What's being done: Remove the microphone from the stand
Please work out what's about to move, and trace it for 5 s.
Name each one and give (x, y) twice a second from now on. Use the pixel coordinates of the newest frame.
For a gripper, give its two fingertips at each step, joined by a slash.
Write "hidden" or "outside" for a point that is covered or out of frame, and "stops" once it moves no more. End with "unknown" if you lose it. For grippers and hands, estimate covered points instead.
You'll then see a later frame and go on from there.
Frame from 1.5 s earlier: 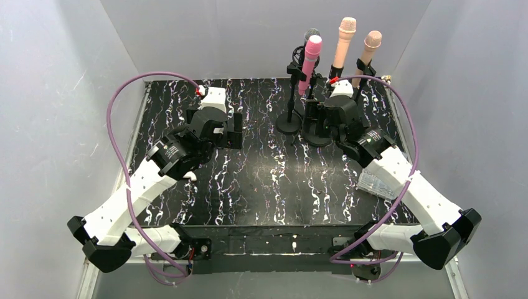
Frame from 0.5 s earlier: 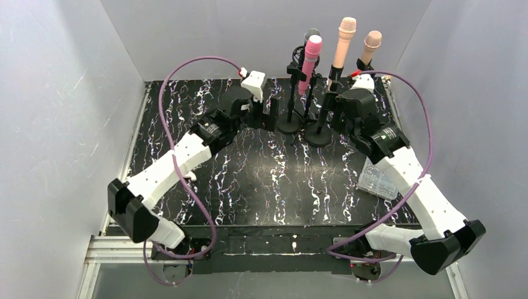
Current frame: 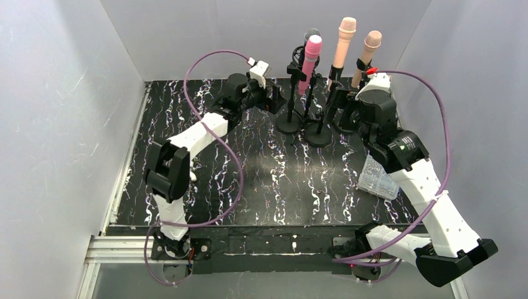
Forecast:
pink microphone: (309, 63) (309, 63) (309, 63) (309, 62) (306, 60) (295, 68) (278, 87) (279, 105) (279, 109) stops
black round-base stand with wide clip: (290, 103) (290, 103) (290, 103) (290, 103) (289, 103) (279, 110) (264, 129) (263, 147) (263, 152) stops
robot's left gripper: (271, 91)/(287, 101) (281, 98)/(290, 108) (288, 94)/(295, 103) (294, 97)/(299, 103) (296, 102)/(298, 105) (281, 108)/(283, 111) (267, 128)/(270, 131) (266, 146)/(270, 149) (263, 147)/(268, 150) (248, 143)/(269, 156) (238, 140)/(258, 156)
robot's right gripper: (326, 108)/(354, 112) (326, 106)/(354, 109) (325, 106)/(353, 109) (324, 107)/(351, 110) (324, 107)/(351, 110) (322, 113)/(349, 116) (309, 112)/(335, 113) (270, 131)/(296, 121) (264, 123)/(294, 115) (259, 117)/(288, 109) (262, 112)/(290, 103)

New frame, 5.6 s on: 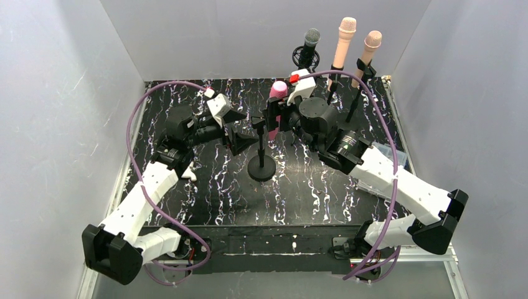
pink microphone: (276, 109) (276, 109) (276, 111) (279, 111) (277, 111) (277, 111) (276, 110) (276, 110) (287, 104) (297, 97) (297, 96)
robot's left gripper: (248, 117)/(258, 139) (253, 115)/(260, 137) (257, 115)/(262, 136) (259, 119)/(263, 137) (260, 120)/(263, 131) (261, 121)/(263, 129) (260, 119)/(264, 136) (261, 124)/(262, 130) (261, 124)/(262, 129) (258, 118)/(263, 136) (253, 109)/(262, 133)
robot's right gripper: (264, 110)/(286, 103) (266, 108)/(280, 103) (267, 111)/(279, 106) (271, 111)/(282, 106) (268, 111)/(279, 105) (269, 110)/(280, 105) (268, 110)/(279, 105) (268, 110)/(279, 105) (271, 111)/(282, 105) (290, 95)/(303, 90) (283, 95)/(295, 89)

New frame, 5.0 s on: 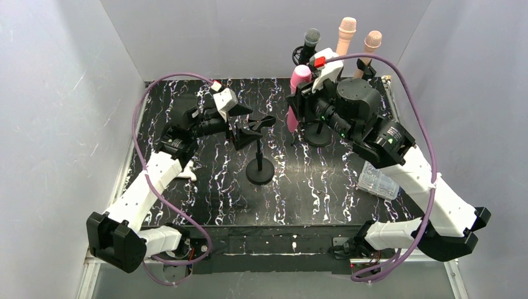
pink microphone: (297, 97) (272, 94) (250, 94) (243, 85) (230, 80) (224, 101) (219, 116) (216, 118) stops
robot's left gripper: (254, 112)/(263, 136) (253, 97)/(261, 122) (255, 106)/(259, 119) (249, 102)/(253, 107) (227, 89)/(233, 90) (221, 115)/(227, 115) (216, 127)/(221, 127) (213, 125)/(220, 125) (211, 126)/(221, 125) (209, 120)/(227, 121) (201, 98)/(223, 96)
robot's right gripper: (287, 97)/(299, 91) (254, 94)/(264, 87) (240, 96)/(249, 89) (241, 97)/(261, 83) (269, 100)/(294, 90) (284, 119)/(311, 111) (299, 119)/(325, 115) (298, 119)/(323, 115) (296, 119)/(320, 115) (296, 119)/(320, 115) (294, 134)/(317, 129)

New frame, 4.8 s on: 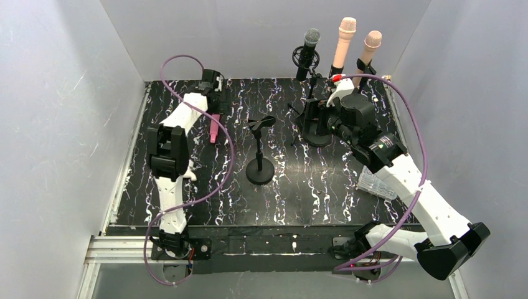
black round-base stand with wide clip: (260, 154) (260, 154) (260, 154) (260, 154) (259, 152) (253, 132) (257, 125) (256, 125) (253, 124) (254, 123) (252, 115)
robot's left gripper: (207, 114)/(226, 114) (203, 107)/(224, 105) (207, 126)/(227, 126) (205, 131)/(225, 130) (209, 133)/(228, 132) (231, 125)/(243, 134) (253, 121)/(256, 140) (265, 122)/(265, 134) (269, 130)/(269, 134) (268, 125)/(269, 128) (266, 115)/(268, 118)
robot's right gripper: (296, 119)/(320, 115) (292, 145)/(313, 139) (258, 166)/(277, 154) (247, 145)/(262, 137) (249, 136)/(254, 133) (244, 110)/(250, 106) (244, 105)/(249, 100) (241, 104)/(245, 99) (240, 104)/(245, 99) (243, 113)/(262, 95) (272, 122)/(277, 110)

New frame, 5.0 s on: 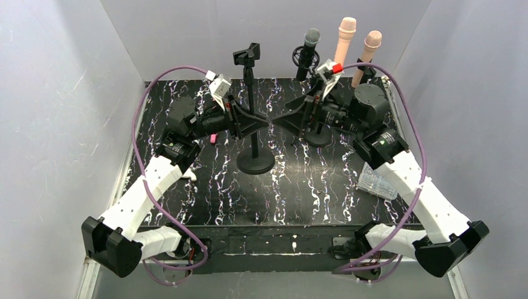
black round-base stand with wide clip: (252, 116) (252, 104) (253, 101) (250, 95) (252, 93) (256, 91) (258, 93) (259, 104) (257, 112) stops
robot's left gripper: (266, 120)/(268, 123) (267, 109)/(268, 112) (268, 104)/(269, 107) (262, 97)/(265, 98) (257, 94)/(262, 96) (247, 88)/(259, 97) (254, 91)/(260, 98) (261, 96)/(261, 97) (263, 100)/(266, 103) (262, 108)/(264, 110) (262, 107)/(265, 109)
robot's right gripper: (272, 119)/(285, 105) (262, 133)/(261, 120) (251, 133)/(251, 128) (250, 122)/(252, 119) (250, 120)/(253, 117) (257, 117)/(259, 115) (254, 118)/(255, 116) (254, 119)/(255, 117) (252, 125)/(254, 122) (254, 123)/(256, 121) (254, 123)/(258, 120)

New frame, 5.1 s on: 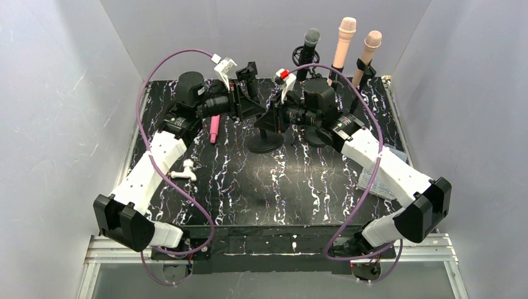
robot's left gripper: (263, 108)/(265, 110) (254, 102)/(257, 104) (258, 99)/(261, 101) (259, 101)/(263, 103) (253, 99)/(262, 105) (245, 103)/(263, 113) (230, 106)/(251, 114) (219, 125)/(241, 127) (222, 129)/(244, 132) stops
robot's right gripper: (255, 123)/(257, 121) (259, 120)/(279, 110) (293, 109)/(318, 102) (299, 117)/(326, 111) (298, 122)/(325, 116) (298, 122)/(324, 117) (320, 105)/(346, 107) (323, 96)/(348, 99) (318, 83)/(341, 84) (327, 82)/(342, 82) (331, 80)/(338, 81)

